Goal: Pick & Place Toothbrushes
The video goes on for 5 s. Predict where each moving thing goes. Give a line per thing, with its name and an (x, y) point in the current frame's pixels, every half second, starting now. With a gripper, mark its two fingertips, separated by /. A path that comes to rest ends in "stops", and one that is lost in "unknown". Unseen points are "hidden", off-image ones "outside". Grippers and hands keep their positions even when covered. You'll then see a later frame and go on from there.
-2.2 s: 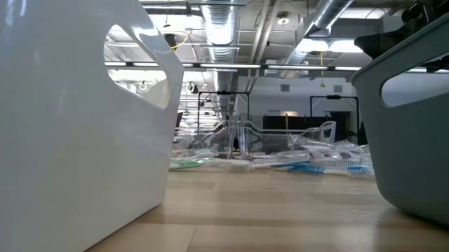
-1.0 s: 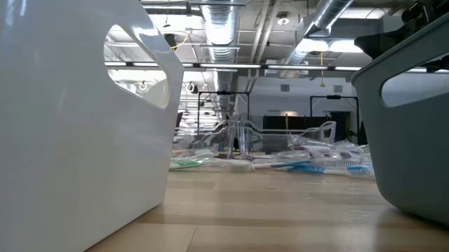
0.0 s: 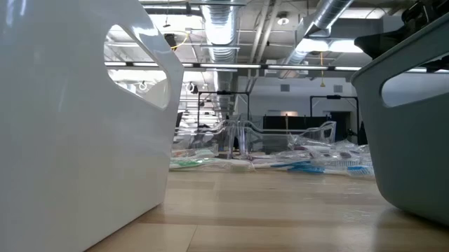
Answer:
right gripper: (355, 42)/(359, 41) (390, 28)/(394, 29) (381, 16)/(385, 17) (372, 4)/(376, 5) outside outside outside outside outside outside (295, 4)/(297, 4)

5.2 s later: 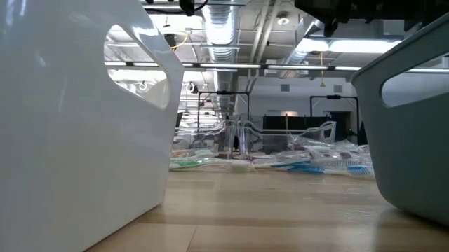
right gripper: (295, 4)/(297, 4) (293, 12)/(296, 13) (297, 34)/(300, 35) (301, 56)/(304, 57) (319, 79)/(323, 80) (351, 101)/(356, 103) (358, 134)/(364, 135) (337, 143)/(343, 140) (338, 143)/(348, 142) (336, 141)/(354, 143) (333, 141)/(345, 141)

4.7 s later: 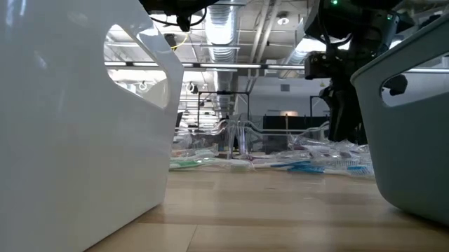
right gripper: (332, 141)/(351, 142) (333, 141)/(340, 141) (334, 141)/(340, 141) (334, 142)/(347, 141) (336, 145)/(348, 146) (337, 147)/(350, 150) (337, 148)/(349, 150) (337, 148)/(349, 150) (331, 146)/(337, 148) (337, 150)/(351, 153) (337, 150)/(351, 153)

